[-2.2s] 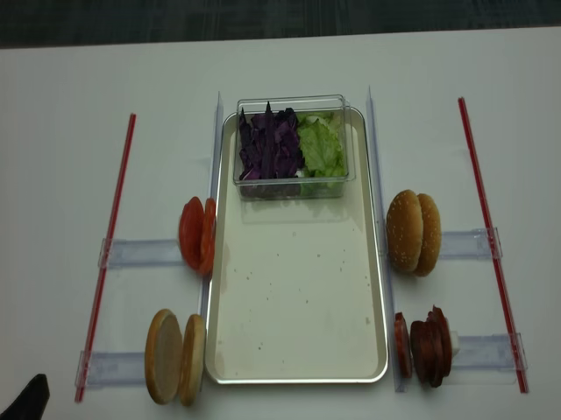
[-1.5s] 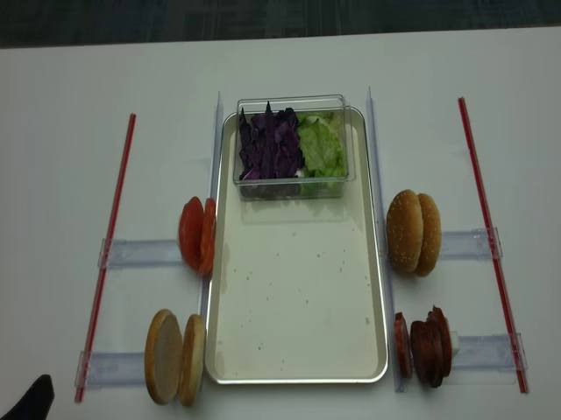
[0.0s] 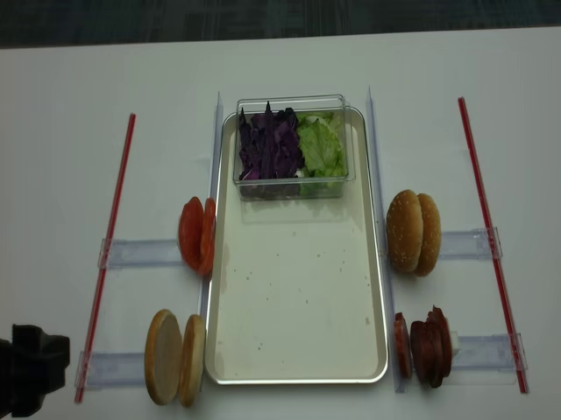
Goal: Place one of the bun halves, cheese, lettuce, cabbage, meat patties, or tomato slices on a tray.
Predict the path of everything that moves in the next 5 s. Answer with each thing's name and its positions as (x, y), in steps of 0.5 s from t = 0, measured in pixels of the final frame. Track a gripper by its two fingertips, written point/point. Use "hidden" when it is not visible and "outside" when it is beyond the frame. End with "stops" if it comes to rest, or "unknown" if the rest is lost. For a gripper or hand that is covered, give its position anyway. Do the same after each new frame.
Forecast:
black robot gripper: (61, 385)/(37, 408) (73, 375)/(49, 388) (94, 367)/(70, 373) (127, 360)/(104, 365) (161, 353)/(138, 356) (189, 351)/(164, 352) (209, 360)/(176, 355) (209, 361)/(179, 355) (204, 359)/(179, 354) (195, 357)/(180, 354) (191, 356)/(177, 354)

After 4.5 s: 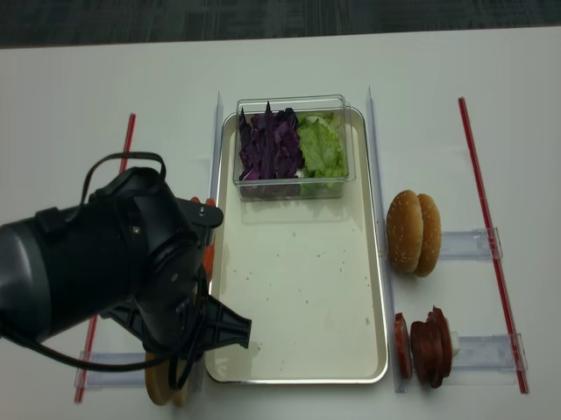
plain bun half: (186, 360) (183, 360) (180, 367) (194, 341) (209, 314) (240, 290) (278, 275) (299, 275) (308, 289) (306, 297) (301, 301)
black robot gripper: (195, 357)/(180, 354) (190, 356)/(177, 354) (188, 361)/(174, 358) (198, 334)/(185, 332) (207, 307)/(195, 307) (234, 280)/(222, 282) (269, 260)/(259, 266) (287, 262)/(278, 269) (295, 275)/(287, 281) (294, 283)/(285, 289) (290, 287)/(282, 293)

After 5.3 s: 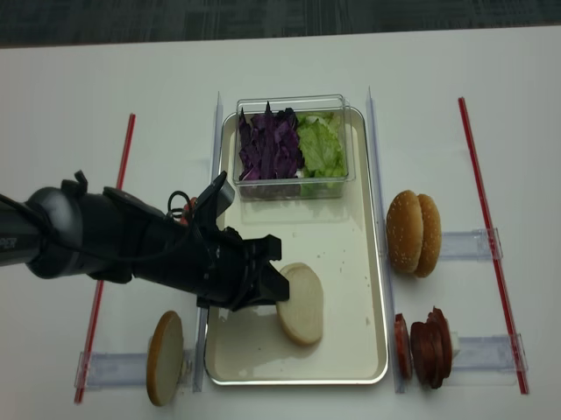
black robot gripper: (288, 291)/(280, 296) (290, 285)/(274, 296) (295, 279)/(266, 297) (292, 272)/(260, 293) (289, 284)/(255, 300) (269, 302)/(232, 308) (236, 285)/(193, 279) (191, 270)/(144, 255) (173, 266)/(125, 248) (139, 255)/(89, 242) (100, 242)/(48, 236)

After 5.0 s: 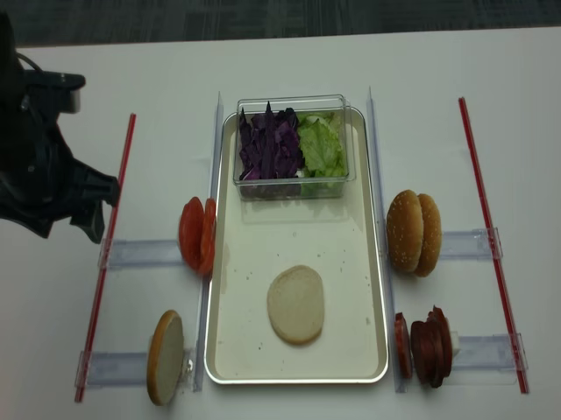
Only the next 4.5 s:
black robot gripper: (97, 241)/(45, 235) (63, 227)/(23, 226) (5, 213)/(0, 213) outside outside outside (15, 384)/(10, 386) (19, 379)/(14, 381) (22, 373)/(17, 375) (23, 374)/(19, 375)

